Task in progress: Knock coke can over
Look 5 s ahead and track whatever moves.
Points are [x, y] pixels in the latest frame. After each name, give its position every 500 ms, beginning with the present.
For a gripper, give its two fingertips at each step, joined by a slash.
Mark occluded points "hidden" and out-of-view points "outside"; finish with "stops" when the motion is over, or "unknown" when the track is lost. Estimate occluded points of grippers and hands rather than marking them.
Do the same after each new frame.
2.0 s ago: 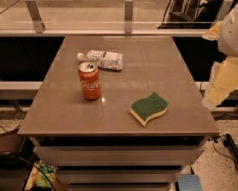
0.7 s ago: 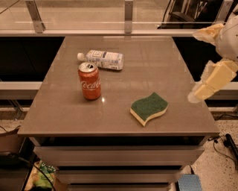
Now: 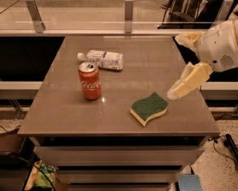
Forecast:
robot gripper: [169, 96]/[176, 38] [161, 97]/[167, 41] [159, 95]/[166, 40] [151, 94]/[159, 41] [138, 94]/[145, 45] [127, 97]/[134, 52] [116, 99]/[122, 57] [106, 97]/[114, 58] [98, 96]/[109, 59] [92, 98]/[105, 59] [87, 101]/[99, 60]

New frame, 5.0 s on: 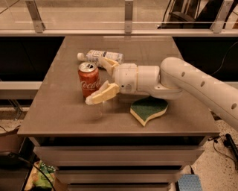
red Coca-Cola can: [90, 81] [89, 82] [88, 83] [87, 84] [86, 84] [87, 81] [90, 76] [95, 73] [100, 69] [103, 70] [105, 72]
robot gripper: [87, 101]/[99, 60] [83, 97]/[94, 63] [79, 93]/[88, 67] [76, 89]/[84, 70] [75, 88]/[83, 71] [76, 85]/[83, 69] [78, 80]/[84, 63] [84, 78]/[88, 61] [90, 75]/[93, 59] [92, 77]/[95, 60] [94, 79]/[96, 62]

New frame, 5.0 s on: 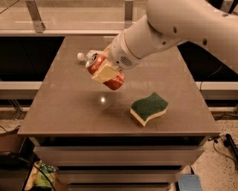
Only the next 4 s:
red Coca-Cola can: [105, 72] [106, 75] [106, 79] [106, 85] [106, 90] [106, 91] [107, 92] [106, 93] [105, 94]
robot gripper: [94, 79]/[96, 62] [95, 83]/[97, 66] [97, 87]/[98, 70] [98, 94]/[99, 77] [99, 100]/[100, 82] [99, 103]/[100, 85] [100, 103]/[100, 85] [99, 110]/[100, 81] [98, 117]/[100, 76]

